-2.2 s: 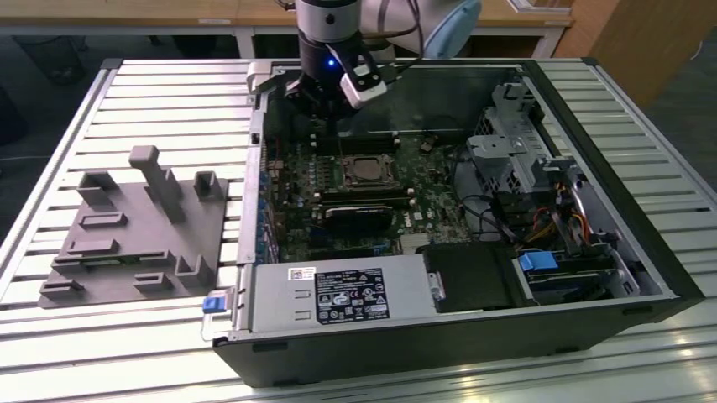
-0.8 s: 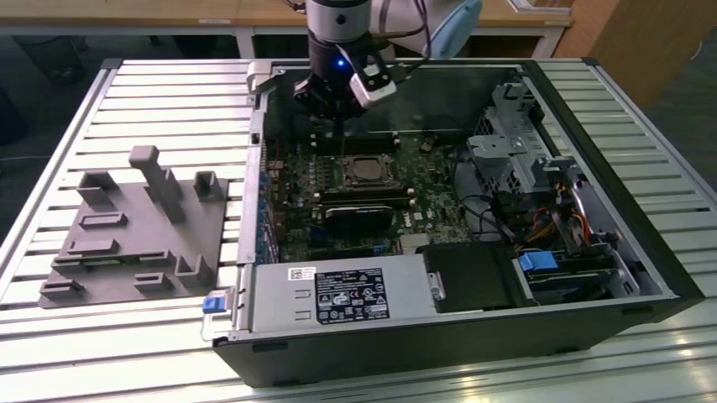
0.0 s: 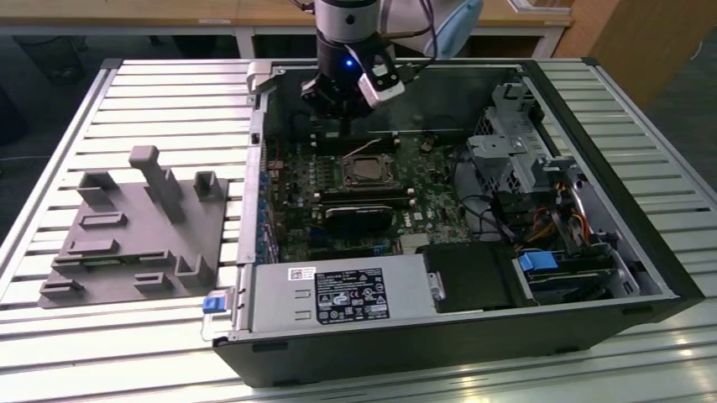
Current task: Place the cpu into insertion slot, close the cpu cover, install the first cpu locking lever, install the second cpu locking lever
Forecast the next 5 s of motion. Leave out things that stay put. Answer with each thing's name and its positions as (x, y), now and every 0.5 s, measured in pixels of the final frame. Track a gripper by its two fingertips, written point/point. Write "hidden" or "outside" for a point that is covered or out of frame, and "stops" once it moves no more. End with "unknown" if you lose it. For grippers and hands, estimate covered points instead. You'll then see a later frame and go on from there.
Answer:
gripper: (346, 143)/(346, 143) (353, 141)/(353, 141) (353, 141)/(353, 141) (354, 143)/(354, 143) (359, 144)/(358, 144) (361, 145)/(361, 145) (363, 147)/(363, 147) stops

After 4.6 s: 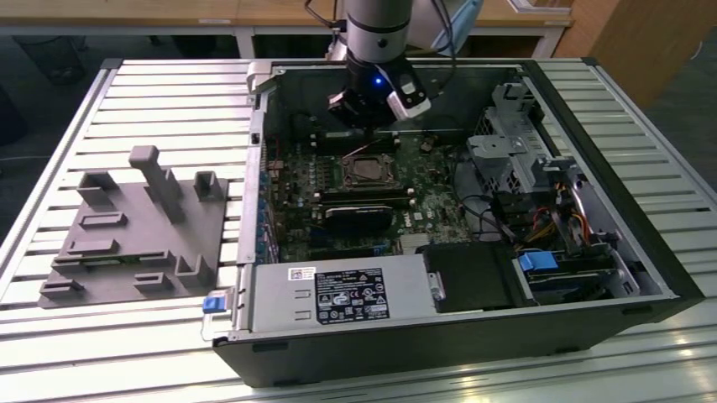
second metal CPU locking lever: (389, 170) (389, 170) (387, 171) (382, 172) (377, 174) (373, 175) stops

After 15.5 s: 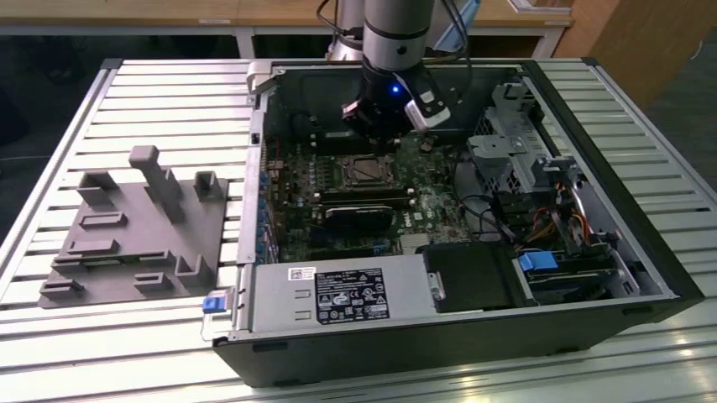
gripper: (380, 159)/(379, 159) (380, 157)/(380, 157) (381, 162)/(381, 162) (382, 167)/(382, 167) (383, 170)/(382, 170) stops

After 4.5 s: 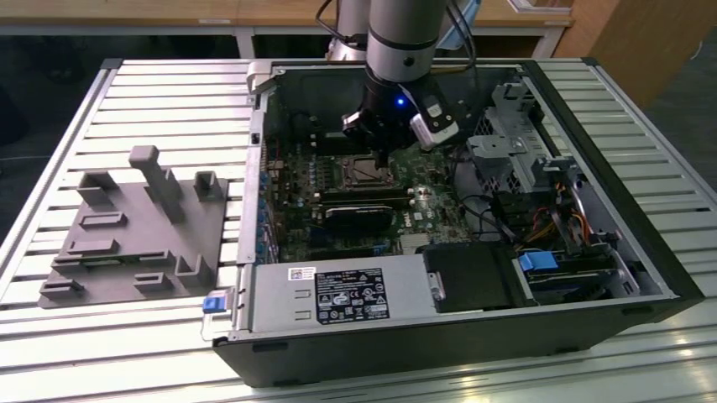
gripper: (381, 172)/(381, 172) (381, 174)/(381, 174) (382, 176)/(381, 176) (381, 178)/(381, 178) (382, 180)/(381, 180) (380, 181)/(380, 181) (376, 182)/(375, 182) (371, 182)/(370, 182) stops

